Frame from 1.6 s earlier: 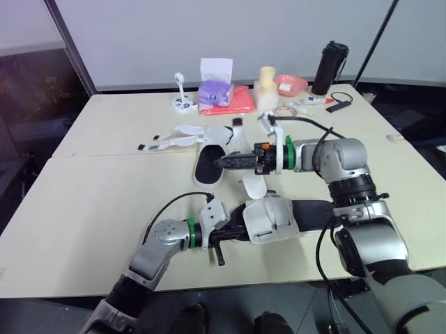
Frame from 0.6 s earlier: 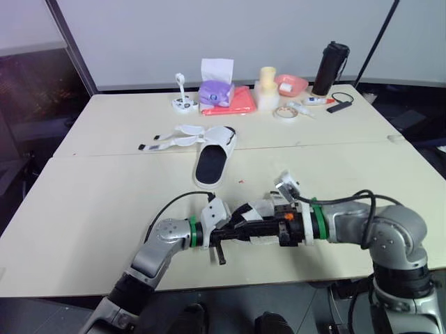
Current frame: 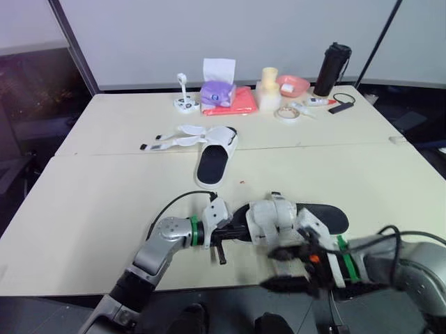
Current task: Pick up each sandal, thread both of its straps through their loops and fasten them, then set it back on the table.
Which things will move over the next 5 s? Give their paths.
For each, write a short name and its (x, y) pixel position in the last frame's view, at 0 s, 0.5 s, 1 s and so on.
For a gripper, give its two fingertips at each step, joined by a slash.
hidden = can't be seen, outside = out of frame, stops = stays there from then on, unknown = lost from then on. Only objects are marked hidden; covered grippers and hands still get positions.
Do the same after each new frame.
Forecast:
right gripper: (268, 254)/(260, 284) (269, 253)/(260, 279) (270, 252)/(261, 273) (269, 252)/(262, 264) (259, 234)/(257, 236) (250, 207)/(247, 208) (252, 212)/(249, 213) (255, 217)/(253, 218) (256, 225)/(254, 227) (263, 229)/(263, 245) (275, 226)/(272, 260)

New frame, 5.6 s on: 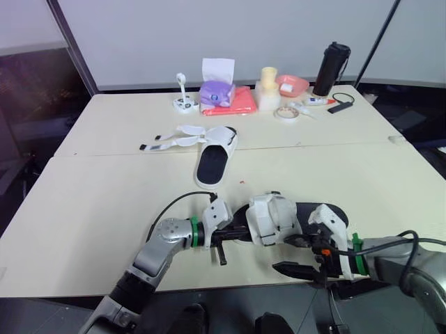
right gripper: (283, 239)/(272, 266) (266, 240)/(257, 265) (260, 248)/(255, 263) (266, 264)/(264, 268) (272, 277)/(271, 281) (261, 233)/(260, 235) (253, 212)/(253, 214) (259, 193)/(254, 209) (276, 180)/(269, 202) (295, 168)/(287, 193) (302, 174)/(295, 202)

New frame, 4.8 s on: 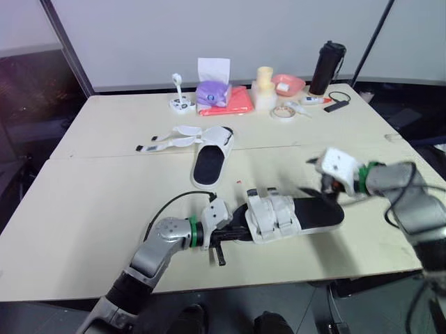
white sandal with black insole: (285, 217) (282, 218) (277, 222) (285, 211) (306, 175) (311, 168) stops
left gripper: (255, 230)/(255, 233) (241, 222)/(241, 225) (216, 207)/(216, 209) (210, 199)/(210, 201) (212, 198)/(212, 200) (214, 199)/(214, 201) (213, 186)/(214, 190) (212, 159)/(214, 167) (211, 131)/(215, 144) stops
right gripper: (306, 161)/(298, 188) (285, 185)/(282, 212) (258, 200)/(260, 219) (262, 196)/(264, 204) (291, 151)/(290, 157) (302, 142)/(296, 154) (303, 151)/(290, 171) (283, 170)/(266, 189) (263, 189)/(241, 206) (270, 191)/(246, 207) (271, 190)/(247, 205)

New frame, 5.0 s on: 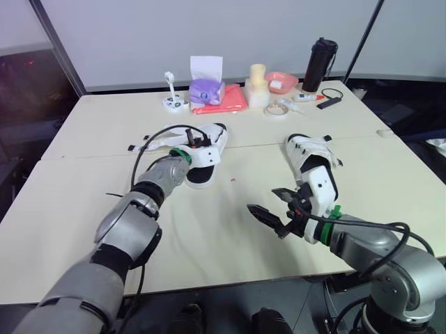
white sandal with black insole: (204, 153) (209, 175) (213, 197) (217, 219) (217, 219) (218, 215) (220, 209) (222, 203) stops
left gripper: (212, 134)/(214, 142) (214, 156)/(212, 168) (217, 178)/(210, 194) (220, 200)/(208, 220) (232, 203)/(223, 218) (238, 201)/(230, 214) (239, 198)/(232, 207) (240, 194)/(234, 201) (235, 190)/(226, 202) (229, 187)/(216, 204) (201, 172)/(197, 200)
right gripper: (271, 190)/(247, 205) (276, 187)/(252, 203) (280, 185)/(256, 201) (285, 182)/(261, 199) (285, 181)/(261, 198) (284, 181)/(261, 198) (283, 181)/(260, 199) stops

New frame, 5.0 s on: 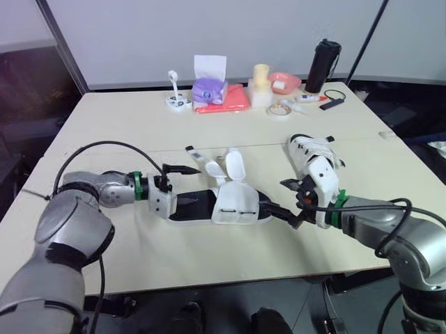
white sandal with black insole: (315, 169) (306, 165) (304, 164) (304, 164) (302, 164) (302, 164) (302, 164) (303, 165) (304, 165) (307, 166) (311, 169)
white sandal with black insole: (222, 202) (215, 202) (213, 202) (213, 202) (212, 203) (212, 203) (212, 203) (212, 203) (214, 203) (215, 205) (218, 208)
left gripper: (201, 172)/(197, 200) (196, 160)/(201, 174) (195, 167)/(200, 179) (191, 171)/(202, 179) (202, 156)/(209, 156) (205, 147)/(209, 144) (204, 139)/(208, 136) (207, 136)/(209, 133) (213, 139)/(215, 136) (225, 188)/(227, 188) (227, 222)/(229, 224)
right gripper: (279, 182)/(259, 202) (286, 177)/(268, 199) (263, 191)/(258, 197) (245, 200)/(244, 203) (240, 202)/(239, 205) stops

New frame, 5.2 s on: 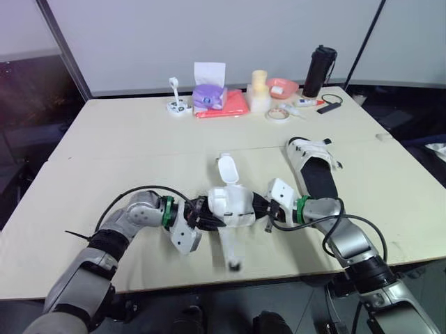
left gripper: (224, 223)/(226, 225) (220, 237)/(229, 211) (220, 236)/(230, 224) (220, 234)/(231, 237) (220, 232)/(232, 250) (223, 213)/(230, 221) (226, 193)/(229, 191) (224, 182)/(227, 180) (226, 192)/(228, 190) (226, 206)/(228, 204) (227, 216)/(229, 213)

